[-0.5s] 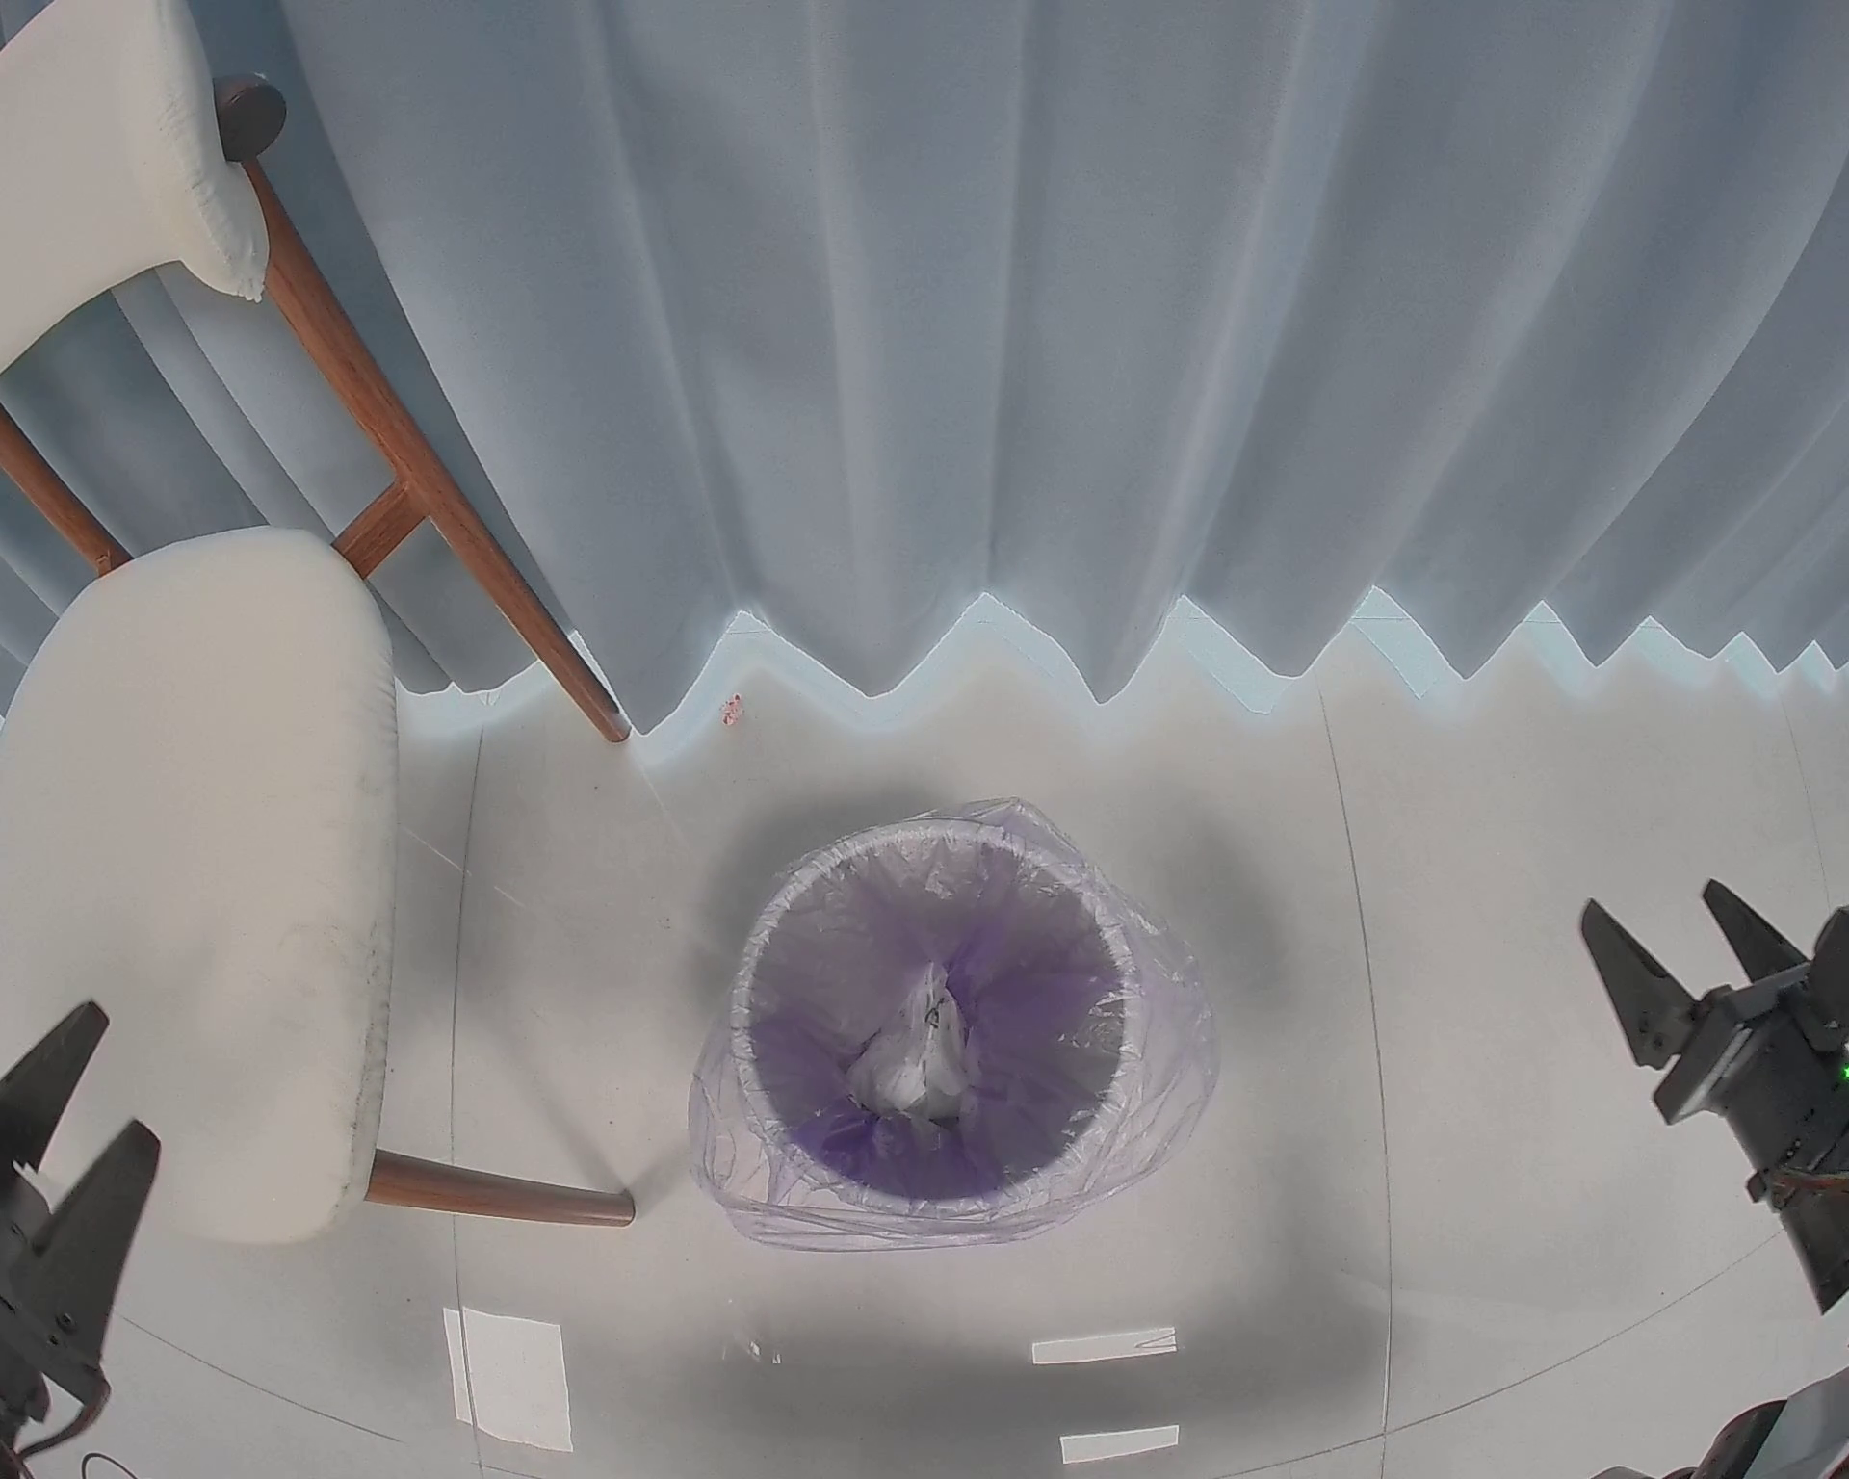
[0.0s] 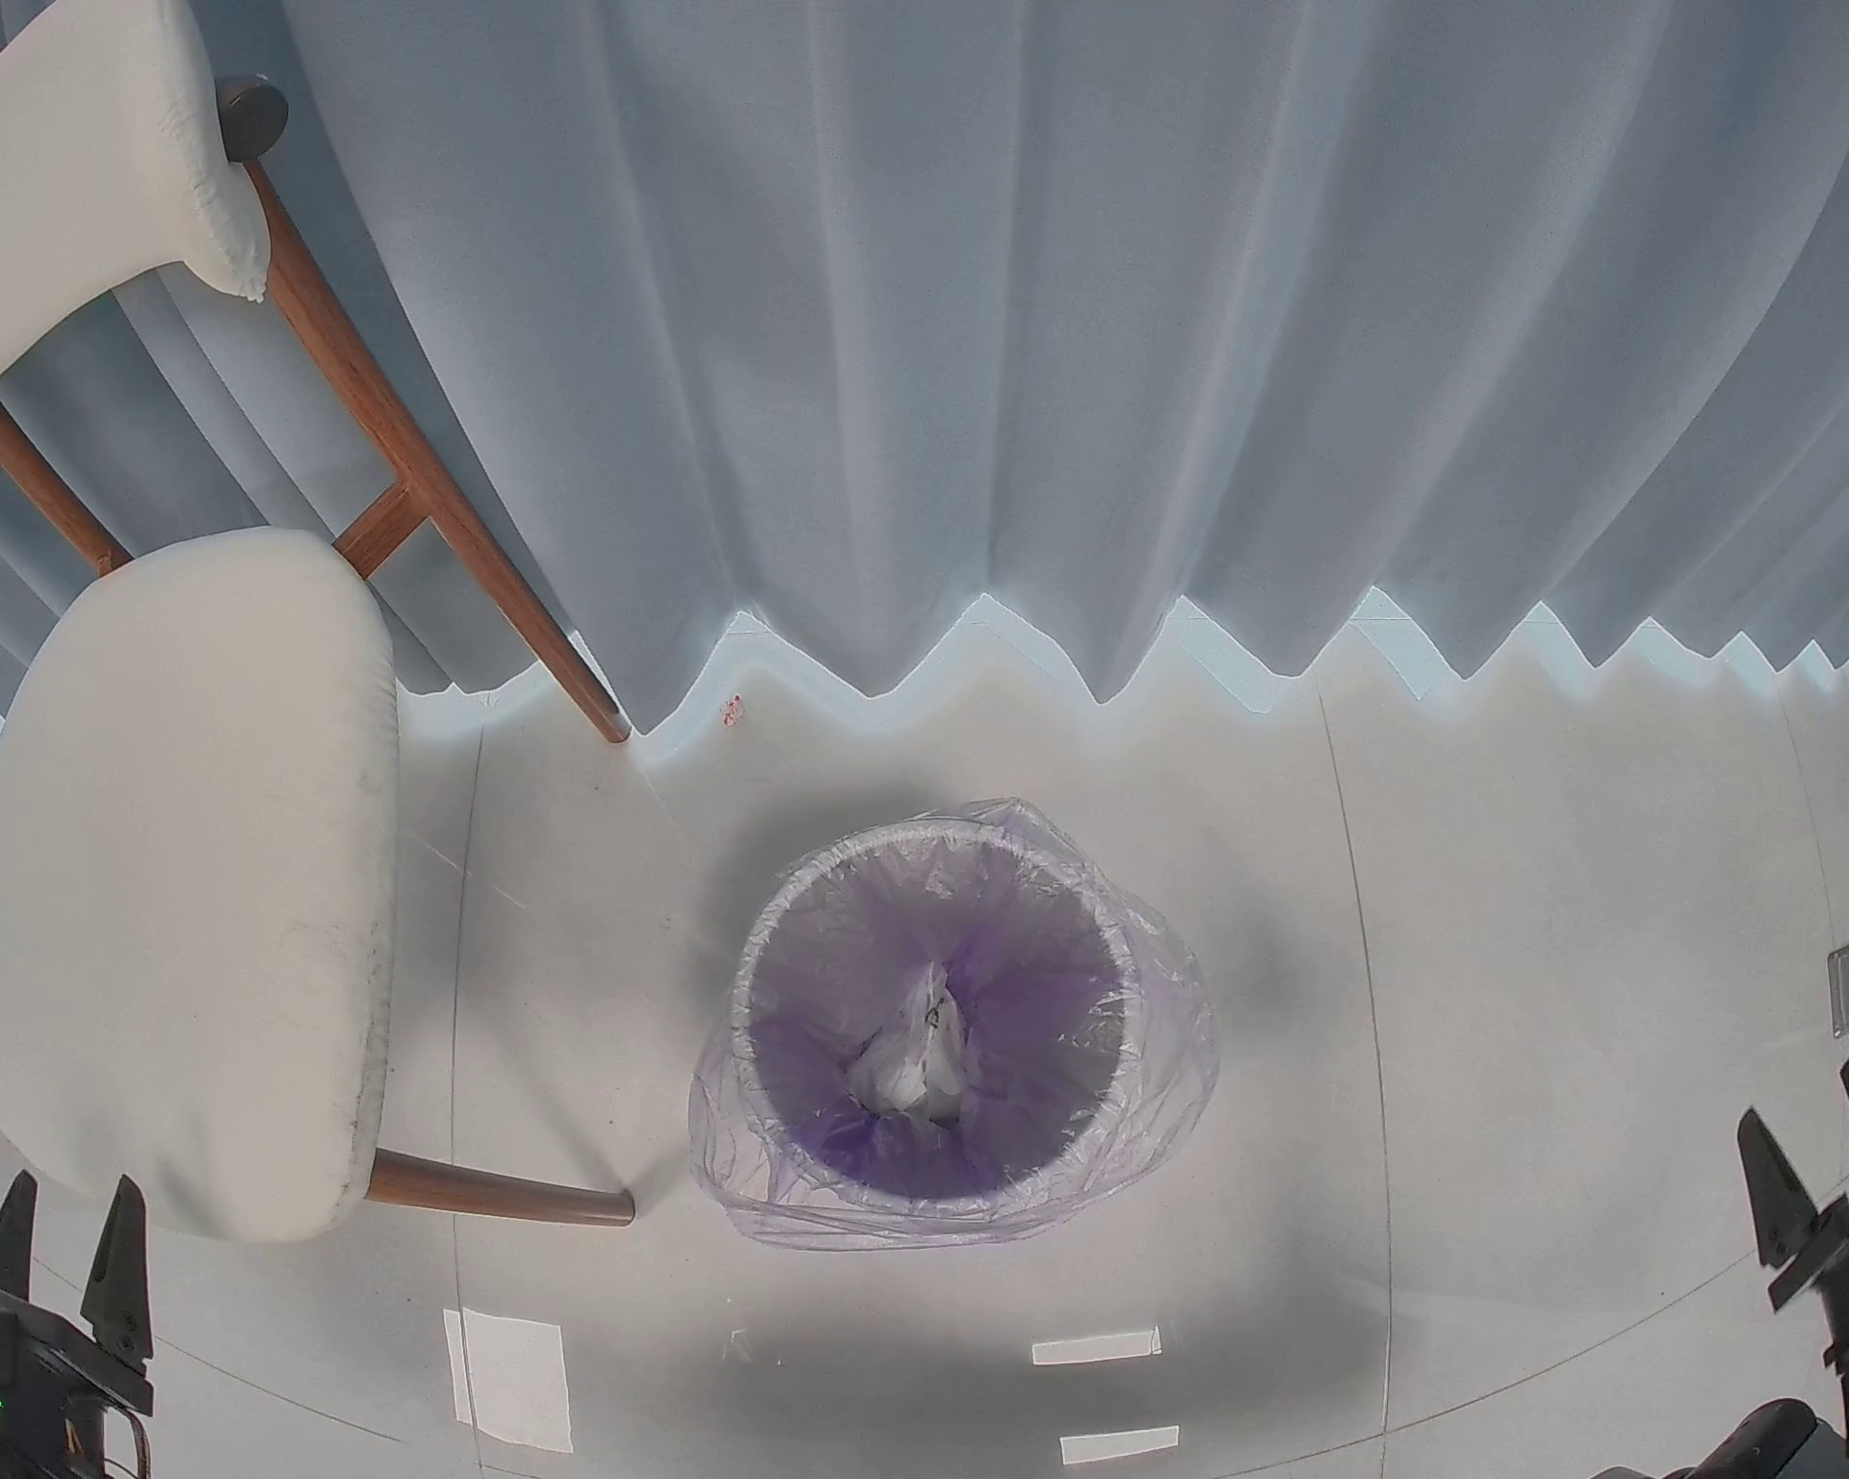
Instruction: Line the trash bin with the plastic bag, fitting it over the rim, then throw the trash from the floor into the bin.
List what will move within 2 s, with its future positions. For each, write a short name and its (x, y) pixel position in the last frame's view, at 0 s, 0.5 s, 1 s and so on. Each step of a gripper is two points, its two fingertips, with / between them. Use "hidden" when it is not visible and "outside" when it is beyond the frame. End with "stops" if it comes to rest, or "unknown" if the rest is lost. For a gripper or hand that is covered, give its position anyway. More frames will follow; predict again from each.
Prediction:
robot's left gripper: (34, 1176)/(133, 1188) (84, 1242)/(213, 1290) (102, 1247)/(236, 1321) (90, 1245)/(221, 1315) (91, 1246)/(222, 1316)
robot's right gripper: (1752, 1119)/(1846, 1076) (1755, 1219)/(1847, 1165) (1745, 1233)/(1843, 1172) stops

